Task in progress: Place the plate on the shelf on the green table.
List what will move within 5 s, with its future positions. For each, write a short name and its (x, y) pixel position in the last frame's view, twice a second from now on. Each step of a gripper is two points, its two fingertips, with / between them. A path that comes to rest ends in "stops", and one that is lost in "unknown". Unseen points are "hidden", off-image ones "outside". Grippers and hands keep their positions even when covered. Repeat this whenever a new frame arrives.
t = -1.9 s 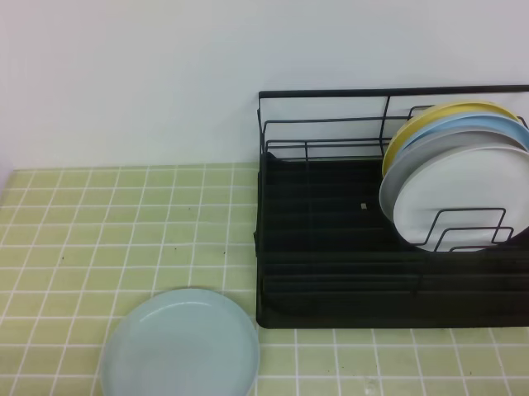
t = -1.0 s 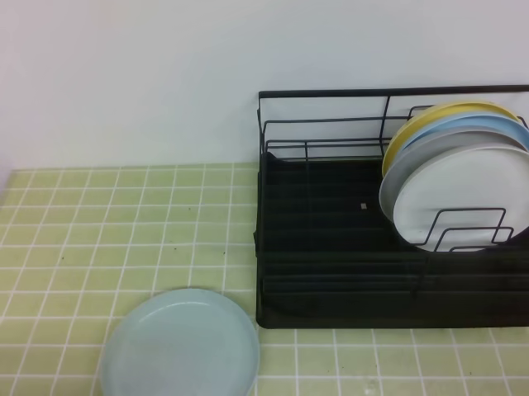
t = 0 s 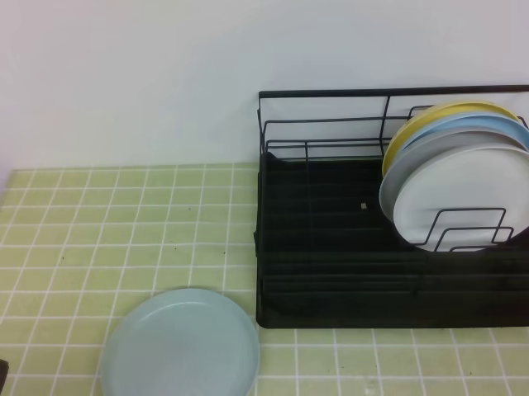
pale green plate: (180, 354) (180, 354) (180, 354) (180, 354) (180, 354) (180, 354) (180, 354) (180, 354) (182, 351) (160, 327) (139, 276)
left gripper: (7, 366)/(2, 361) (35, 355)/(28, 346) (64, 344)/(53, 330) (93, 363)/(93, 330) (112, 312)/(109, 299) (114, 321)/(117, 301) (116, 331)/(126, 304) (118, 340)/(134, 306) (122, 340)/(139, 304) (97, 307)/(120, 271) (69, 251)/(92, 221)

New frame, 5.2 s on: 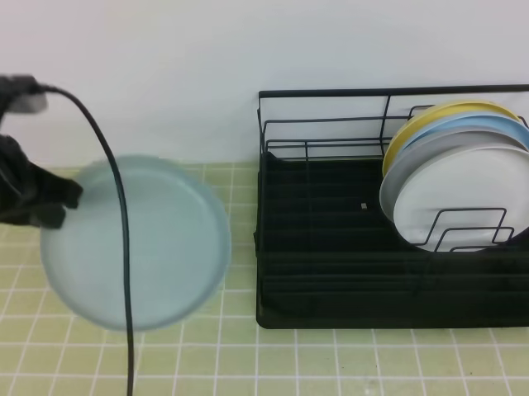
pale green plate: (136, 243) (230, 202) (344, 238) (383, 261) (392, 257) (395, 260) (419, 288) (497, 190) (506, 164) (501, 154) (494, 154)
left gripper: (60, 219)/(79, 196) (137, 179)/(131, 170) (241, 207)/(235, 196) (286, 228)/(278, 216) (292, 224)/(283, 212) (292, 227)/(281, 218) (356, 239)/(316, 206) (274, 212)/(257, 190) (245, 226)/(235, 201) (227, 244)/(221, 213) (208, 243)/(203, 212)
right gripper: outside outside outside (508, 268)/(512, 289) (484, 266)/(491, 274) (482, 272)/(488, 277) (503, 276)/(508, 282) outside outside outside outside

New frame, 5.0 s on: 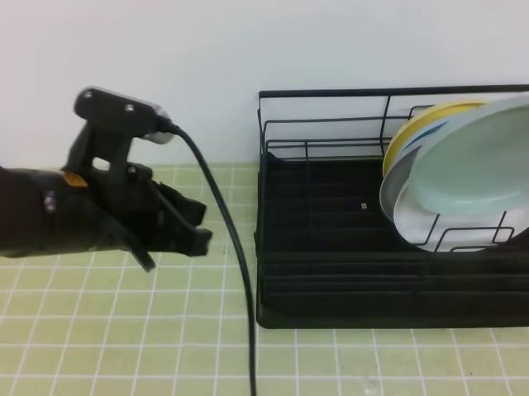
pale green plate: (494, 154) (490, 172) (486, 205) (489, 212) (477, 216) (469, 219) stops
left gripper: (208, 243)/(203, 212) (193, 231)/(187, 203) (193, 229)/(188, 200) (193, 229)/(188, 200) (194, 229)/(189, 201) (195, 234)/(191, 205) (196, 243)/(194, 214) (196, 247)/(195, 218) (197, 251)/(196, 223) (202, 263)/(199, 237) (182, 285)/(174, 246)
right gripper: outside outside outside (518, 165)/(524, 162) (512, 161)/(520, 158) (510, 152)/(520, 149) outside outside outside outside outside

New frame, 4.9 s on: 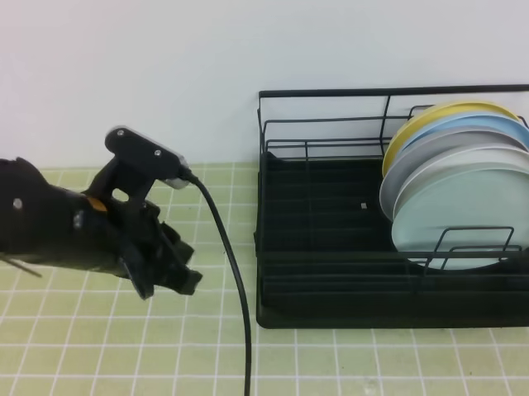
left gripper: (198, 283)/(191, 253) (120, 293)/(106, 218) outside outside outside outside outside outside outside outside outside

